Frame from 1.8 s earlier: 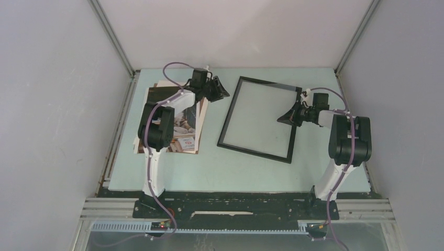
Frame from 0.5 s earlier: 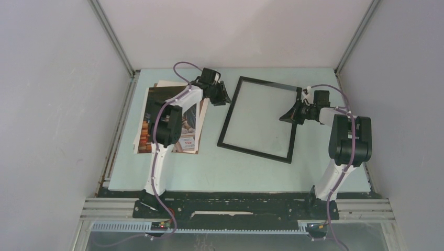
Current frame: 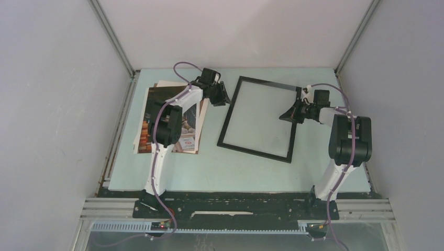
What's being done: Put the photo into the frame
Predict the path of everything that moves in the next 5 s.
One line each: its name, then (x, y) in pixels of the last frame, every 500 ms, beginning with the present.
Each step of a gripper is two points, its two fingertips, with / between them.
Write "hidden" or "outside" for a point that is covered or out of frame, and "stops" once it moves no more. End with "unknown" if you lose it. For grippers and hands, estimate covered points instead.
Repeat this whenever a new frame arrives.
robot's right gripper: (280, 117)/(280, 117) (279, 116)/(279, 116) (279, 115)/(280, 116) (278, 114)/(288, 119) (287, 113)/(301, 118) (286, 117)/(294, 122) (286, 119)/(293, 124) (287, 118)/(294, 123) (285, 119)/(292, 124) (282, 118)/(287, 124) (282, 114)/(285, 120)

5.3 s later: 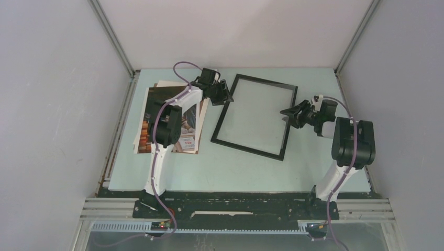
robot's right gripper: (281, 111)/(282, 117) (280, 116)/(280, 119) (277, 117)/(279, 121) (277, 118)/(277, 118) (277, 117)/(277, 117) (275, 113)/(275, 113) (277, 111)/(277, 111) (273, 110)/(273, 110) (272, 110)/(272, 110) (269, 111)/(273, 114) (267, 111)/(277, 118)

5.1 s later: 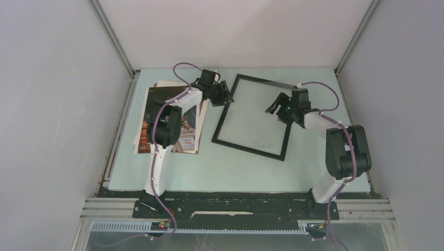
robot's right gripper: (267, 111)/(278, 118) (267, 113)/(282, 120) (272, 115)/(288, 121) (285, 112)/(301, 120) (277, 127)/(288, 135) (274, 142)/(284, 149) (273, 145)/(283, 151) (274, 138)/(284, 144) (278, 137)/(290, 142) (282, 130)/(291, 138) (284, 122)/(290, 130)

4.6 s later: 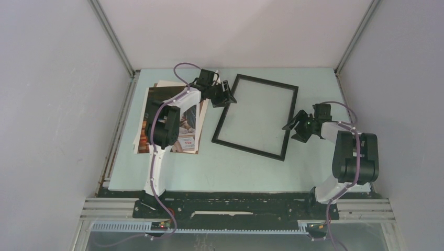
robot's left gripper: (227, 105)/(236, 102) (231, 104)/(239, 100) (226, 106)/(236, 101) (220, 102)/(231, 97) (231, 112)/(242, 107) (172, 121)/(187, 114) (161, 126)/(178, 121) (159, 117)/(178, 116) stops
robot's right gripper: (284, 128)/(292, 136) (284, 121)/(290, 130) (292, 104)/(299, 114) (285, 97)/(293, 105) (275, 100)/(284, 108) (224, 115)/(230, 120) (198, 149)/(204, 154) (199, 150)/(201, 151) (198, 146)/(198, 147) (192, 140)/(193, 141) (192, 133)/(192, 133)

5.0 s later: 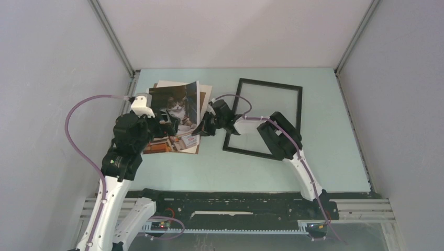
cat photo with white back: (171, 117) (239, 86) (295, 116) (284, 105) (271, 118) (269, 118) (267, 118) (269, 117) (267, 116) (265, 116) (259, 118)
robot's left gripper: (160, 118)/(179, 118) (163, 120)/(182, 121) (167, 121)/(186, 124) (166, 121)/(185, 123) (166, 122)/(184, 124) (167, 122)/(185, 125) (167, 123)/(186, 126) (168, 123)/(187, 126) (170, 123)/(189, 125) (210, 129)/(221, 119) (225, 124)/(234, 116)
robot's right gripper: (193, 133)/(193, 133) (253, 103)/(253, 103) (297, 113)/(297, 113) (265, 119)/(265, 119) (251, 130)/(251, 130) (255, 131)/(255, 131) (250, 126)/(250, 126) (250, 130)/(250, 130) (249, 128)/(249, 128) (243, 133)/(251, 137) (248, 118)/(262, 122)

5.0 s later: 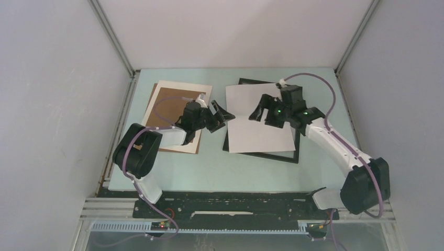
robot's left gripper: (225, 124)/(234, 116) (225, 117)/(236, 110) (230, 112)/(238, 108) (235, 107)/(237, 105) (236, 108)/(236, 108) (227, 97)/(227, 97) (236, 101)/(236, 101) (239, 103)/(239, 103) (245, 105)/(245, 105) (239, 108)/(243, 107) (219, 101)/(233, 99)
robot's right gripper: (251, 118)/(265, 122) (273, 115)/(283, 122) (285, 78)/(290, 86) (284, 84)/(290, 93) (289, 84)/(294, 92) stops

